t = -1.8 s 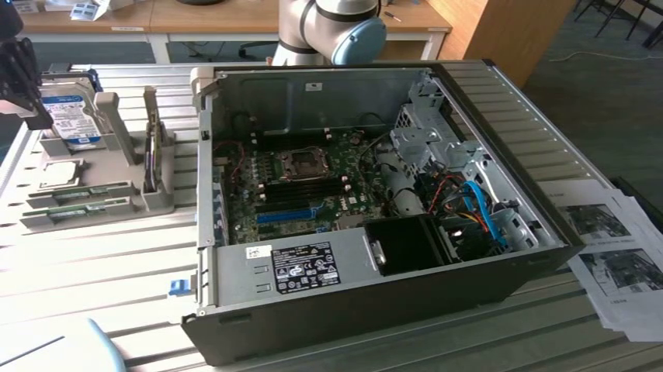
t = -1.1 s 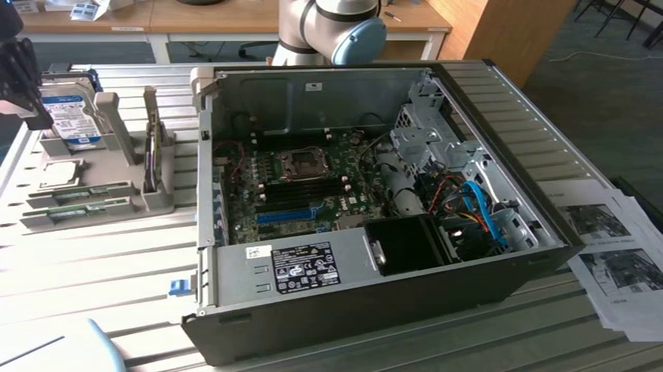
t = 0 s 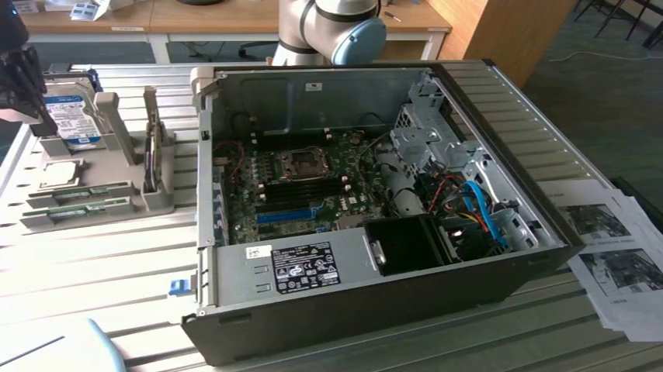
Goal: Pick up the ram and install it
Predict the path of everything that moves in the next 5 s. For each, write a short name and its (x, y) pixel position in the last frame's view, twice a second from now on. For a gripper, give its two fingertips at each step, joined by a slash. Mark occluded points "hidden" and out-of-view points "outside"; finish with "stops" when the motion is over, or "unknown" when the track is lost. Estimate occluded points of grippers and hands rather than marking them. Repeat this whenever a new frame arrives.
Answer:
black robot gripper: (45, 135)/(47, 130) (47, 138)/(49, 133) (49, 141)/(50, 136) (51, 144)/(52, 138) (53, 147)/(54, 141) (54, 149)/(55, 143) (55, 150)/(56, 145) (55, 151)/(56, 146) (54, 152)/(55, 147) (53, 155)/(54, 150) (51, 158)/(53, 153)

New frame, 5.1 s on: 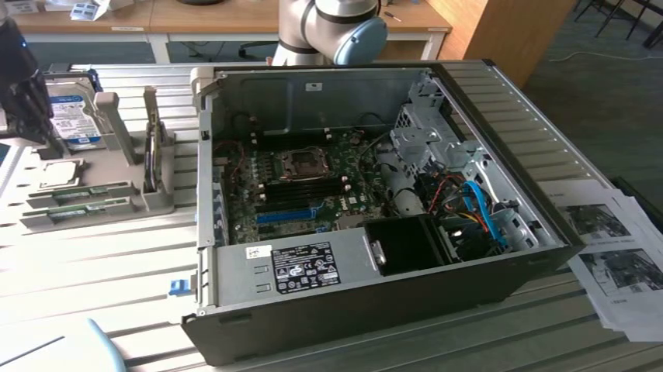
black robot gripper: (51, 159)/(53, 154) (50, 162)/(52, 157) (49, 165)/(50, 159) (48, 167)/(49, 162) (48, 168)/(49, 163) (48, 170)/(49, 165) (49, 171)/(50, 166) (50, 173)/(51, 167) (51, 174)/(52, 169) stops

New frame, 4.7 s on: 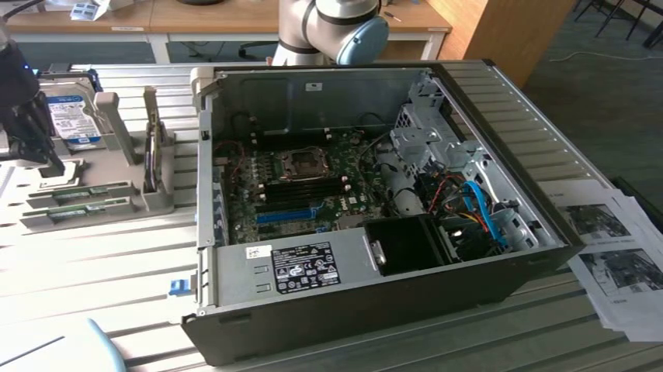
black robot gripper: (53, 177)/(54, 172) (54, 178)/(55, 173) (55, 180)/(56, 174) (56, 181)/(57, 176) (57, 183)/(58, 178) (58, 184)/(59, 179) stops

